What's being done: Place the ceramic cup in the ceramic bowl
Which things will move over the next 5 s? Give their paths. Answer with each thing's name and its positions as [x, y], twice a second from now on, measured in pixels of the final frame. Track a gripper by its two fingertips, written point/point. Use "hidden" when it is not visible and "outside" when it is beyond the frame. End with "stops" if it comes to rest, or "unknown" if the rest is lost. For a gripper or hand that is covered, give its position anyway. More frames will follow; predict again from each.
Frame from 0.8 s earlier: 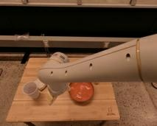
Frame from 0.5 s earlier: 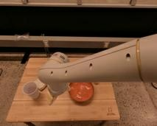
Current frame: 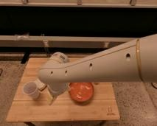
robot's right gripper: [51, 104]/[69, 89] [51, 103]/[69, 89] [51, 103]/[69, 89] [51, 104]/[69, 89] [46, 102]/[63, 87] [34, 97]/[48, 81] [27, 94]/[40, 80] [25, 94]/[38, 80] [26, 93]/[38, 80] [28, 90]/[41, 79] [30, 90]/[39, 81]

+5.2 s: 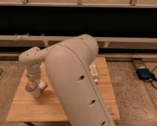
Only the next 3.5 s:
translucent plastic cup: [33, 89] [32, 91] [34, 89] [49, 89] [64, 82] [73, 82] [79, 83] [85, 84]
robot's right gripper: [31, 89]/[38, 83] [36, 87]/[37, 86] [39, 85]/[40, 84] [54, 85]/[55, 84] [70, 79]/[71, 79] [76, 81]/[84, 78] [76, 83]/[91, 79] [77, 83]/[93, 79]

